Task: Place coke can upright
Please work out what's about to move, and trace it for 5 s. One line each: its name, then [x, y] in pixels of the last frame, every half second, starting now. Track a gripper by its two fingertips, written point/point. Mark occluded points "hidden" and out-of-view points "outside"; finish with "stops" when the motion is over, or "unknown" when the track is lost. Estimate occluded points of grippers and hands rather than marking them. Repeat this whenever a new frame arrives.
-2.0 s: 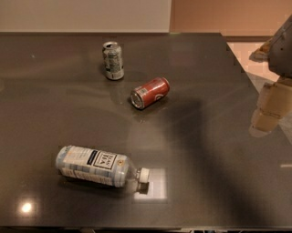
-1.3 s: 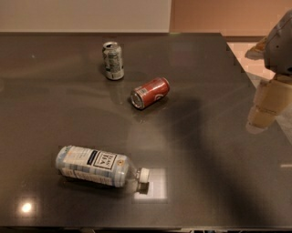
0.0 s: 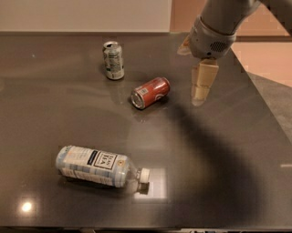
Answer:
red coke can: [150, 93] [150, 93] [150, 93] [151, 94] [151, 95] [157, 88] [163, 81] [172, 75] [181, 78] [187, 89] [186, 87]
robot gripper: [179, 52]/[197, 103] [160, 56]/[182, 101] [144, 63]/[173, 102] [145, 75]/[166, 103] [146, 87]/[160, 104] [151, 81]/[167, 96] [156, 74]/[175, 88] [161, 67]/[185, 82] [167, 70]/[195, 81] [172, 85]/[199, 89] [171, 86]/[197, 85]

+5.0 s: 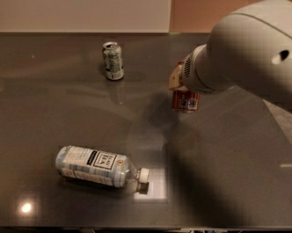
red coke can: [186, 87] [183, 81] [177, 77] [174, 80] [172, 84] [170, 86] [168, 87] [169, 85] [168, 83] [168, 84] [167, 86]
robot gripper: [171, 86]/[197, 85] [168, 81]/[191, 78] [163, 76]/[182, 72] [161, 79]/[180, 73] [160, 84]/[178, 76] [159, 88]/[177, 78] [158, 92]/[177, 79] [159, 90]/[177, 78] [158, 88]/[176, 76] [158, 88]/[176, 77] [154, 92]/[178, 76]

